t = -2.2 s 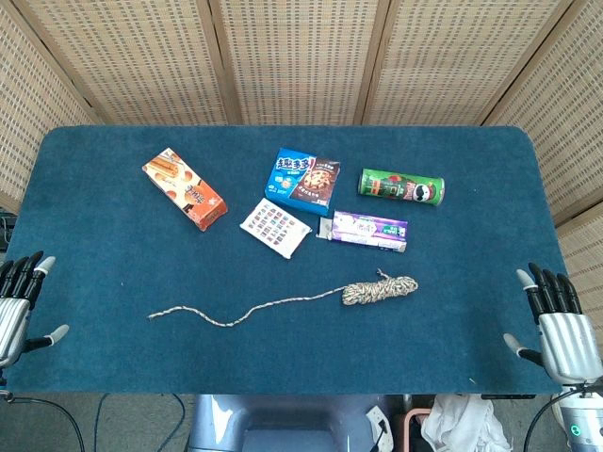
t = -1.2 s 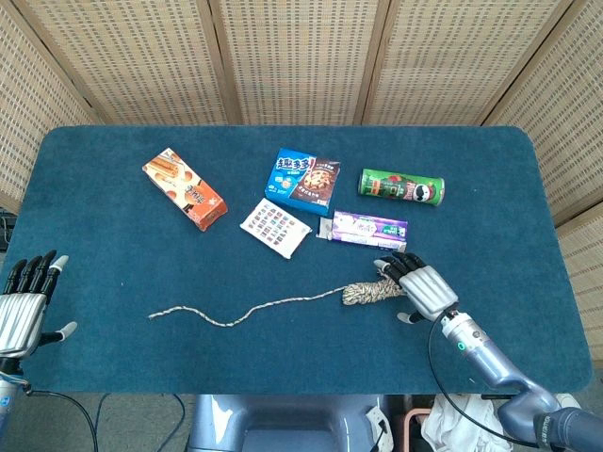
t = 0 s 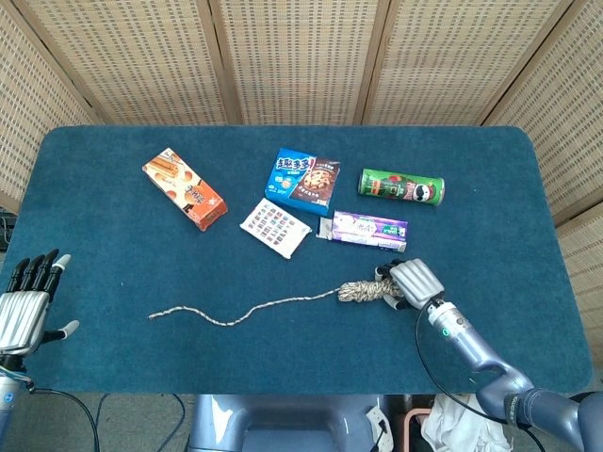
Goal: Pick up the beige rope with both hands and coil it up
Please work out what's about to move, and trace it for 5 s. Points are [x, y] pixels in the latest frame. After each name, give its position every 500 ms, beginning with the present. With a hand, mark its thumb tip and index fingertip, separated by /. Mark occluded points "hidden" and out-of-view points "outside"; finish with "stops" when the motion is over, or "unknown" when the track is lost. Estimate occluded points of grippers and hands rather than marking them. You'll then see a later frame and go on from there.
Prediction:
beige rope: [343, 293] [343, 290] [347, 288] [350, 287] [351, 286] [351, 287] [351, 286] [351, 285] [336, 272] [318, 255] [296, 239]
left robot hand: [77, 323]/[69, 255] [115, 317]/[118, 266] [163, 316]/[171, 291] [182, 315]/[188, 299] [190, 310]/[195, 302] [193, 311]/[198, 303] [194, 310]/[198, 303] [193, 308]/[196, 302] [181, 284]/[184, 279] [167, 255]/[170, 250] [167, 260]/[171, 255]
right robot hand: [384, 297]/[378, 278] [385, 293]/[379, 275] [389, 292]/[383, 274] [391, 291]/[385, 273] [391, 290]/[385, 272] [389, 291]/[384, 273] [390, 291]/[384, 273] [390, 290]/[384, 272] [372, 278]/[368, 259] [351, 264]/[347, 242] [325, 244]/[321, 224]

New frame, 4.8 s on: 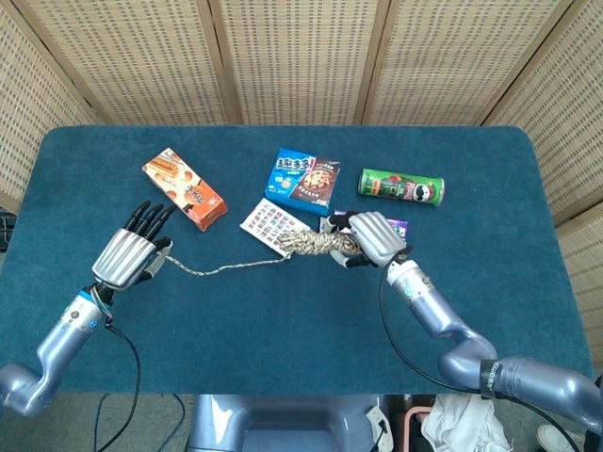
beige rope: [301, 246] [287, 228] [285, 234] [282, 238] [274, 243] [269, 257] [264, 262] [261, 249] [269, 220] [288, 193] [298, 180]
left robot hand: [165, 255]/[169, 250] [171, 266]/[174, 262] [206, 240]/[210, 234] [228, 217]/[231, 212] [254, 192]/[258, 187] [261, 154]/[264, 149] [237, 135]/[239, 129] [220, 146]/[223, 142] [213, 173]/[216, 169] [207, 207]/[209, 202] [207, 237]/[210, 231]
right robot hand: [332, 252]/[327, 231] [316, 233]/[313, 213] [315, 244]/[312, 224] [304, 246]/[301, 226] [292, 256]/[290, 234] [284, 272]/[279, 251] [279, 278]/[273, 257] [274, 268]/[270, 244] [285, 239]/[284, 215] [302, 209]/[304, 186] [314, 195]/[317, 173]

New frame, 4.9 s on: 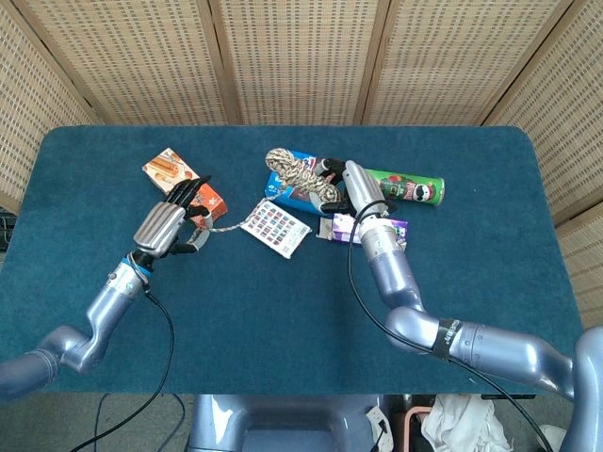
beige rope: [297, 180] [302, 181] [305, 189] [306, 200] [293, 222] [280, 239] [268, 256] [261, 248] [262, 236] [272, 221] [280, 217]
left robot hand: [207, 232]/[210, 226] [207, 256]/[211, 251] [219, 271]/[223, 267] [240, 263]/[244, 259] [265, 240]/[268, 234] [281, 211]/[283, 205] [269, 186]/[271, 181] [242, 183]/[245, 177] [232, 195]/[234, 189] [236, 223]/[237, 197] [228, 237]/[225, 168]
right robot hand: [312, 195]/[315, 173] [324, 193]/[327, 172] [327, 198]/[331, 178] [325, 209]/[328, 189] [309, 231]/[308, 211] [295, 249]/[292, 229] [283, 267]/[277, 247] [274, 261]/[269, 239] [274, 248]/[271, 226] [283, 234]/[281, 212] [292, 230]/[290, 207]

